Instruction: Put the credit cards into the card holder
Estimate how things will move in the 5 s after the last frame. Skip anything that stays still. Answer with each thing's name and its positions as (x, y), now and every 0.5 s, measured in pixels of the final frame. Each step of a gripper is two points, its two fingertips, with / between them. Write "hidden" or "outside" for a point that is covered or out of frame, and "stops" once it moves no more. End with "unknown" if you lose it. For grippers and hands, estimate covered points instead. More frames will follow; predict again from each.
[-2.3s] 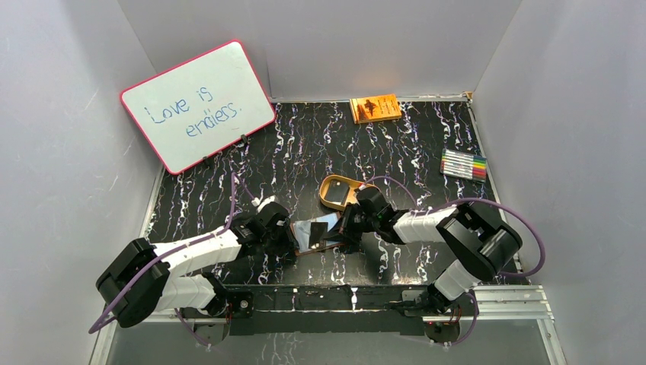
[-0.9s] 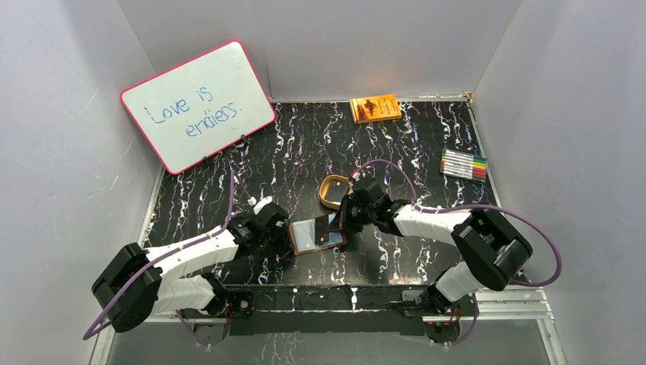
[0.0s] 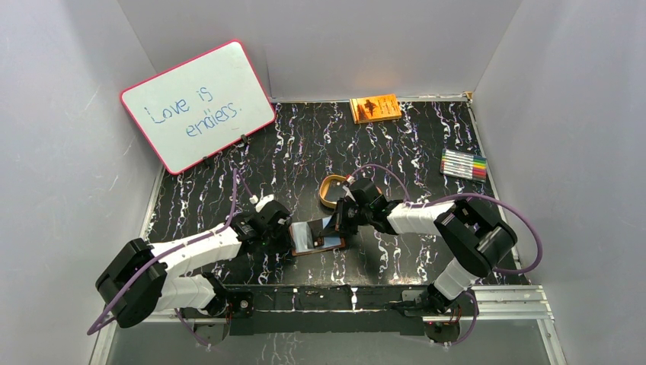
robot's left gripper: (287, 248)/(295, 246) (287, 248)/(294, 246) (289, 247)/(295, 245) (291, 246)/(297, 245) (292, 246)/(298, 244) (294, 246)/(300, 244) (285, 249)/(294, 246) (270, 242)/(286, 237) stops
robot's right gripper: (322, 234)/(322, 234) (326, 240)/(326, 240) (327, 241)/(327, 241) (321, 241)/(321, 241) (320, 242)/(324, 243) (314, 242)/(318, 244) (317, 234)/(330, 236) (349, 186)/(363, 191) (340, 188)/(355, 197) (337, 189)/(349, 196) (338, 191)/(345, 195)

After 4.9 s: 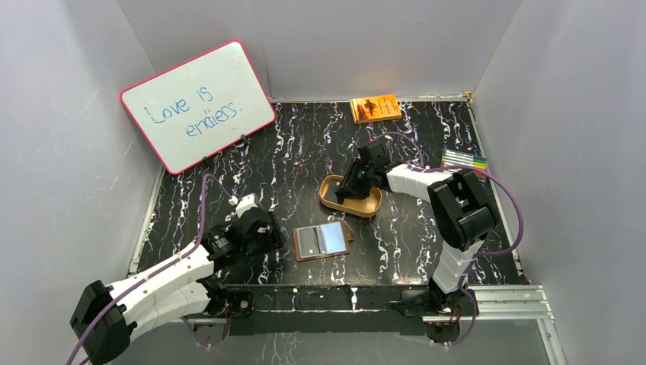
black credit card: (338, 193) (340, 194) (342, 196) (346, 196) (346, 193) (349, 191) (350, 205) (352, 238) (357, 253) stops
robot's left gripper: (268, 245)/(285, 239) (268, 246)/(285, 240) (268, 246)/(285, 240) (268, 246)/(284, 240) (267, 246)/(284, 240) (267, 241)/(284, 236) (266, 236)/(282, 230) (272, 234)/(288, 229) (296, 238)/(314, 235) (309, 226)/(328, 225) (315, 232)/(335, 232)
robot's right gripper: (337, 190)/(345, 195) (340, 193)/(346, 196) (343, 194)/(347, 196) (349, 192)/(350, 193) (351, 192)/(351, 192) (356, 182)/(356, 182) (357, 188)/(357, 188) (351, 195)/(351, 195) (359, 242)/(359, 242) (357, 252)/(357, 252) (359, 254)/(359, 254)

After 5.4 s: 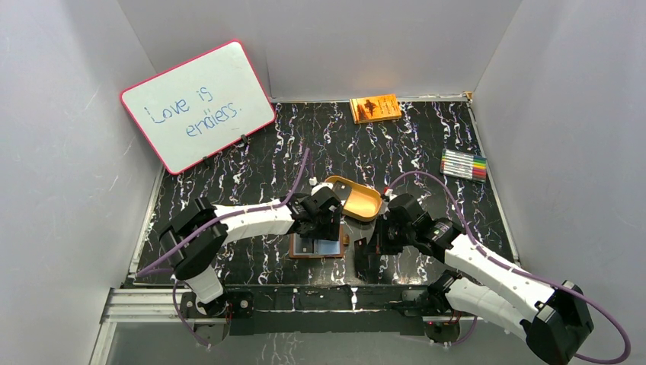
black credit card: (360, 257) (360, 257) (362, 253) (363, 251) (352, 256) (346, 255) (345, 254) (344, 252) (343, 254) (340, 255) (336, 254)
robot's left gripper: (319, 235)/(336, 237) (319, 235)/(332, 237) (321, 235)/(336, 238) (328, 233)/(332, 234) (330, 233)/(330, 233) (327, 234)/(327, 234) (327, 234)/(327, 234) (327, 234)/(327, 234) (326, 234)/(326, 234) (323, 235)/(324, 235) (310, 240)/(318, 240)
robot's right gripper: (365, 251)/(365, 251) (364, 251)/(364, 251) (365, 248)/(365, 248) (368, 246)/(368, 246) (355, 249)/(355, 249) (351, 250)/(351, 250) (350, 248)/(350, 248) (349, 245)/(349, 245) (348, 250)/(348, 250) (343, 248)/(343, 248) (339, 248)/(339, 248)

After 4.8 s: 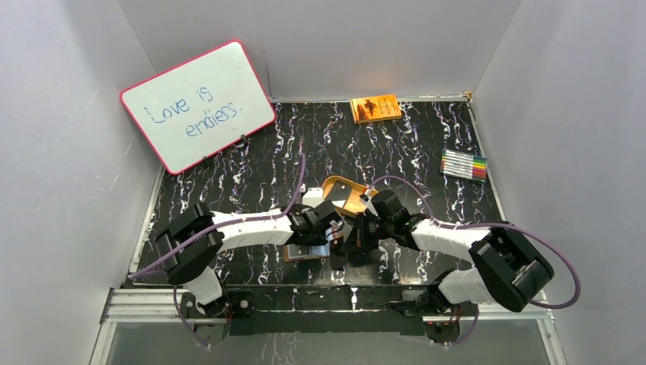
black credit card: (337, 254) (333, 253) (327, 253) (316, 253) (310, 255) (308, 257) (306, 253) (304, 250) (303, 247) stops
robot's left gripper: (315, 238)/(320, 238) (306, 241)/(316, 241) (296, 230)/(309, 230) (267, 246)/(282, 242) (269, 246)/(286, 240) (267, 248)/(283, 242) (259, 253)/(270, 248) (259, 255)/(268, 251) (263, 251)/(271, 247) stops
robot's right gripper: (342, 249)/(342, 249) (337, 248)/(337, 248) (333, 247)/(333, 247) (319, 248)/(319, 248) (311, 250)/(311, 250) (311, 251)/(311, 251) (311, 248)/(311, 248) (306, 244)/(306, 244) stops

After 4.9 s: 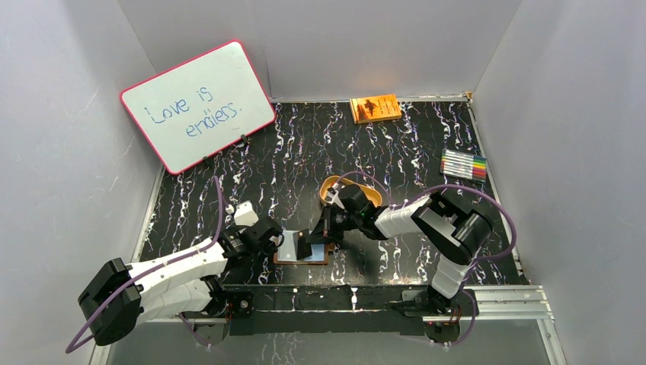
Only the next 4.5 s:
brown card holder with clear sleeves: (302, 247) (303, 247) (306, 247) (308, 247) (316, 245) (317, 244) (314, 243) stops
robot's left gripper: (265, 250)/(274, 246) (269, 249)/(277, 245) (274, 249)/(281, 245) (277, 249)/(284, 245) (275, 251)/(282, 248) (285, 250)/(290, 247) (290, 251)/(291, 251) (290, 252)/(290, 252) (285, 252)/(285, 252) (273, 245)/(286, 240)
robot's right gripper: (307, 241)/(307, 241) (308, 240)/(308, 240) (304, 242)/(304, 242) (302, 241)/(307, 244) (306, 238)/(318, 241) (305, 237)/(317, 240) (300, 235)/(312, 238) (296, 235)/(307, 238) (301, 240)/(317, 241) (316, 204)/(333, 204)

